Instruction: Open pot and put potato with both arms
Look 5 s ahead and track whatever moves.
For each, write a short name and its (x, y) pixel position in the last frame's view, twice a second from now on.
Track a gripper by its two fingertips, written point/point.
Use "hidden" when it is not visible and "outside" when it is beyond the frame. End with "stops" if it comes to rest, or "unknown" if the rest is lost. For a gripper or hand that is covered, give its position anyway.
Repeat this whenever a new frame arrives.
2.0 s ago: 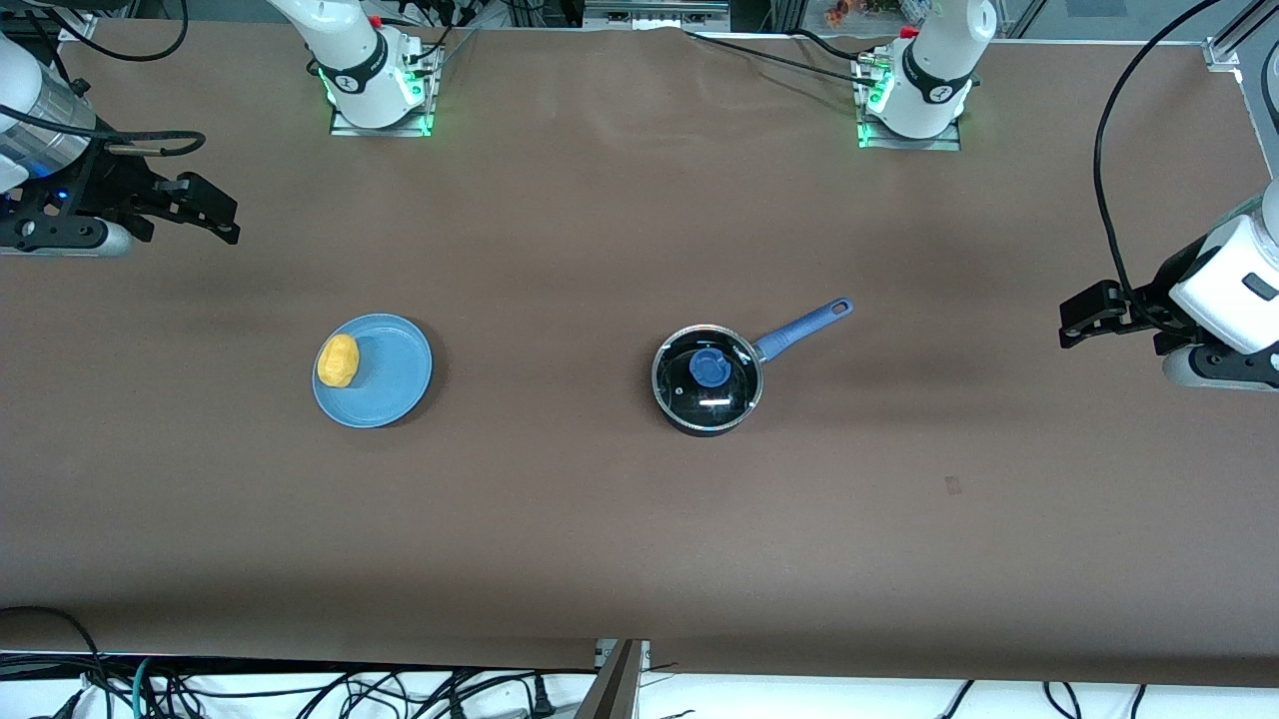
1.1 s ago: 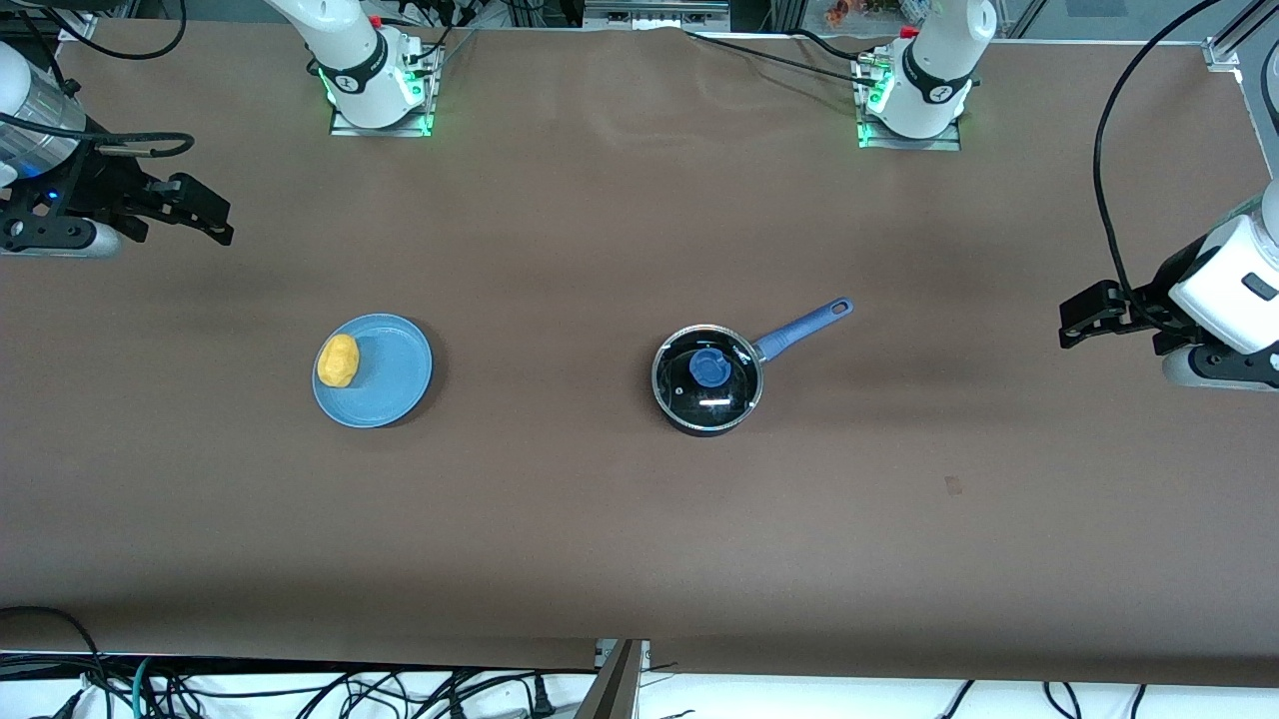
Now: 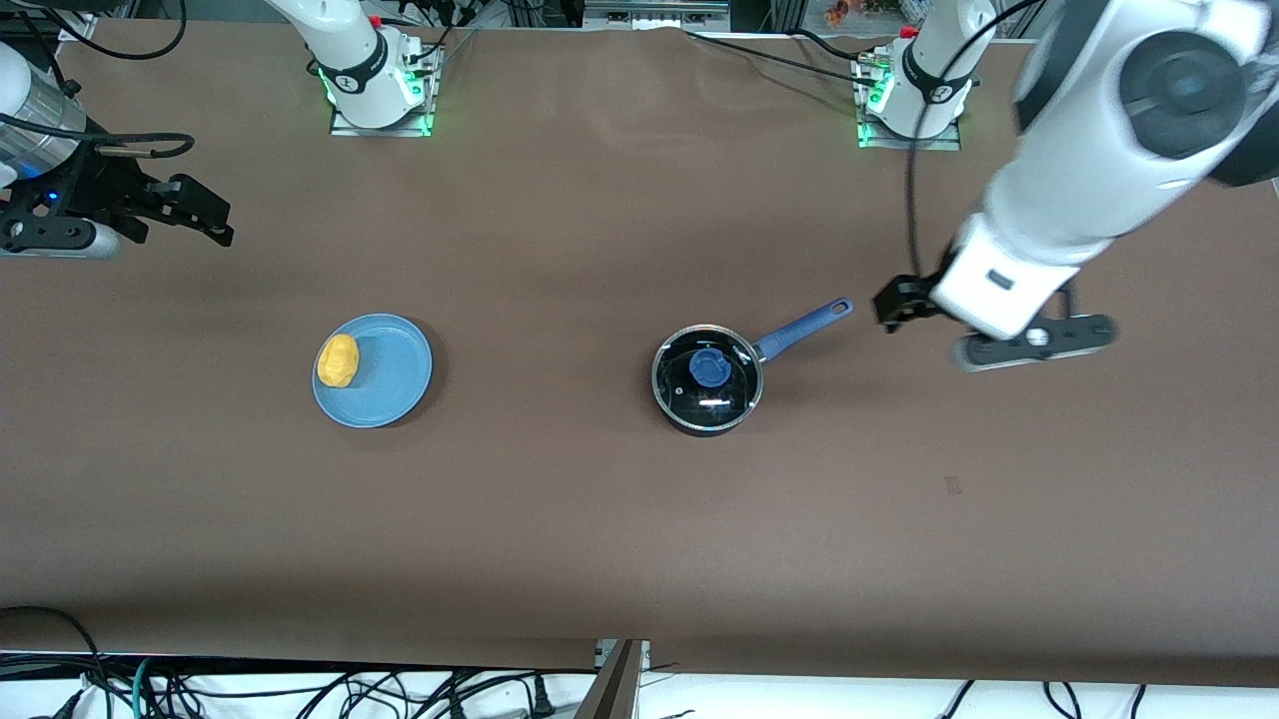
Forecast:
robot's left gripper: (891, 325)/(969, 313) (782, 358)/(847, 340) (725, 367)/(783, 347) (697, 387)/(747, 364) (694, 395)/(740, 367) (683, 395)/(727, 368) (684, 393)/(727, 368) (687, 389)/(729, 367) stops
robot's right gripper: (147, 236)/(225, 239) (146, 236)/(224, 239) (148, 248)/(225, 252) (146, 252)/(223, 256) (146, 252)/(223, 256) (146, 252)/(223, 256) (146, 252)/(223, 256) (146, 252)/(223, 256) (146, 252)/(222, 256) (146, 253)/(222, 257) (130, 254)/(208, 261)

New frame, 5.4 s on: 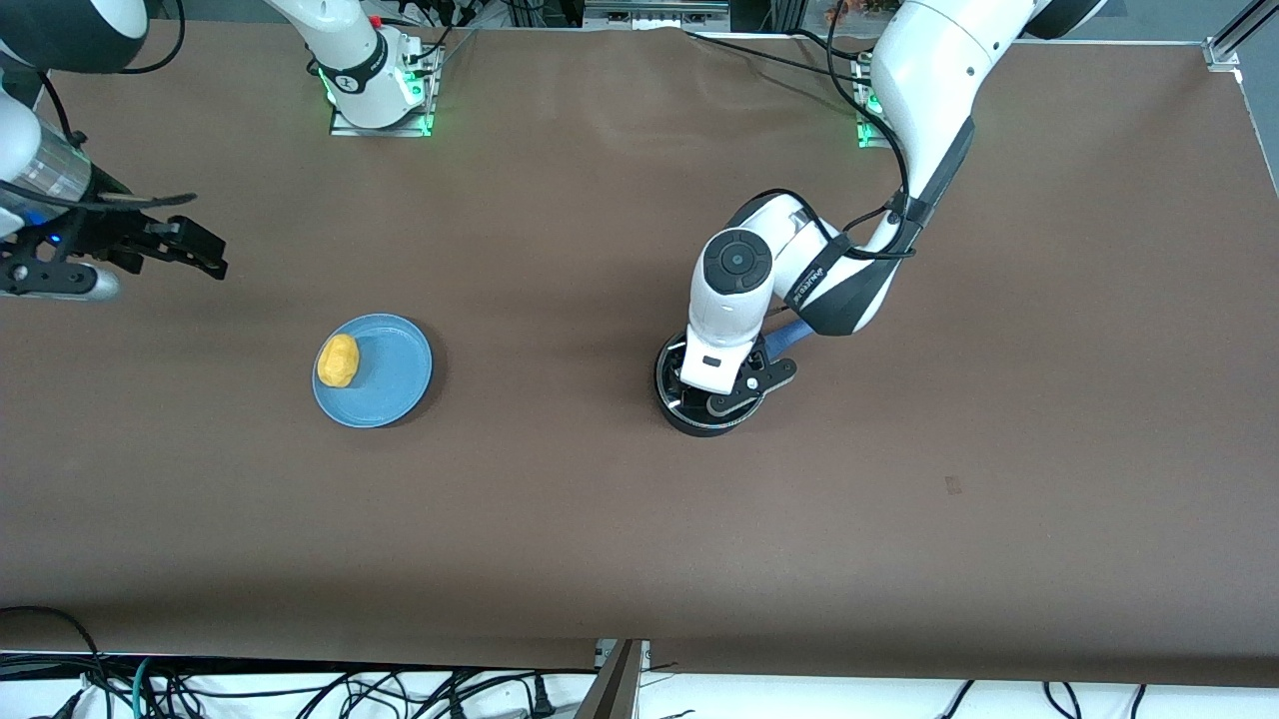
yellow potato: (338, 359) (338, 359) (338, 359) (338, 359) (339, 359) (379, 355) (480, 348) (598, 359) (685, 384) (694, 390) (702, 395)
glass lid with blue knob: (712, 373) (714, 378) (724, 382) (772, 387) (835, 394) (921, 405) (974, 409) (997, 402) (982, 389) (975, 387) (968, 386)
robot's left gripper: (697, 384)/(723, 371) (699, 386)/(724, 373) (705, 390)/(730, 378) (748, 399)/(774, 389) (823, 396)/(852, 390) (946, 418)/(976, 417) (1014, 416)/(1043, 416) (983, 407)/(1010, 408) (972, 389)/(999, 390) (976, 388)/(1001, 388) (958, 388)/(982, 388)
robot's right gripper: (144, 267)/(220, 272) (196, 302)/(266, 306) (267, 371)/(326, 374) (302, 375)/(356, 377) (317, 369)/(358, 371) (321, 366)/(352, 370) (404, 354)/(433, 368) (592, 356)/(614, 381) (672, 373)/(690, 403) (654, 367)/(682, 409) (510, 364)/(556, 403)

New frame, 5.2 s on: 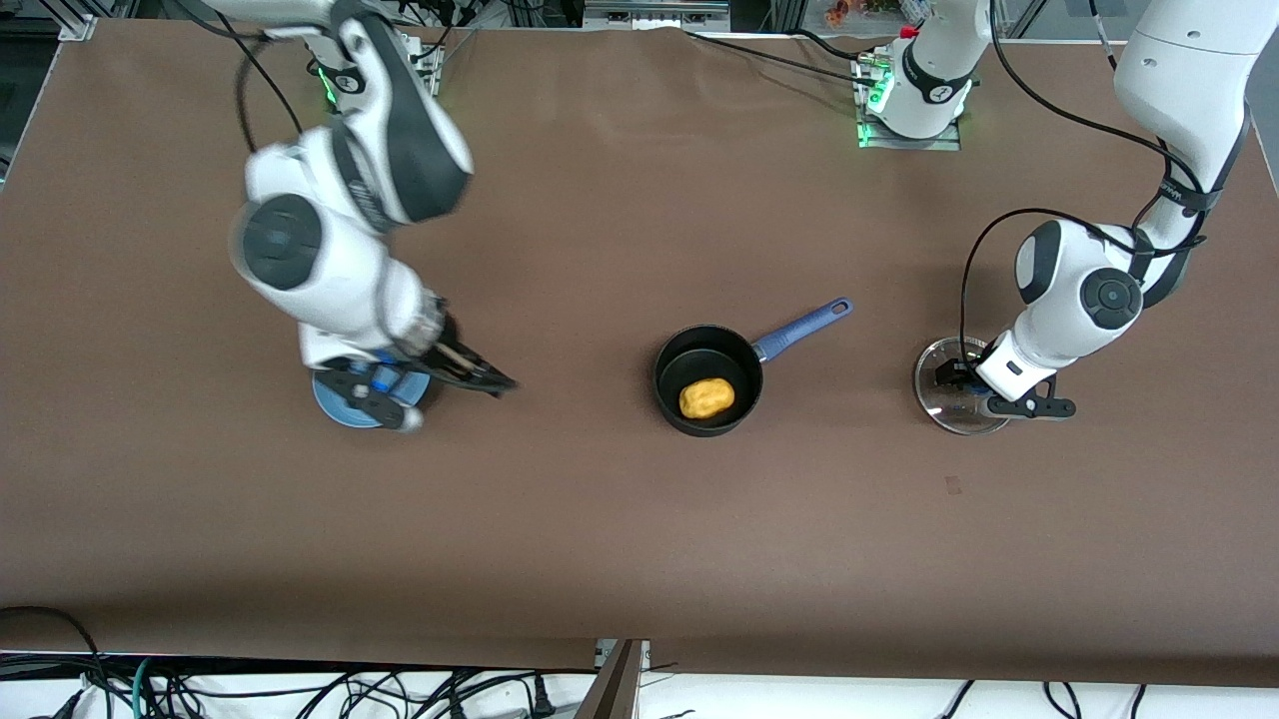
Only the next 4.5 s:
robot's left gripper: (956, 389)/(980, 390) (953, 391)/(994, 392) (969, 393)/(1015, 393) (995, 375)/(1049, 374) (1074, 332)/(1138, 326) (1116, 314)/(1185, 306) (1104, 328)/(1187, 319) (1077, 337)/(1158, 327) (1081, 297)/(1168, 296) unknown
robot's right gripper: (440, 351)/(493, 385) (230, 271)/(293, 289) (125, 211)/(199, 219) (133, 216)/(208, 223) (123, 219)/(200, 226) (127, 221)/(205, 227) (136, 223)/(218, 228) (149, 224)/(231, 227) (148, 231)/(230, 234) unknown

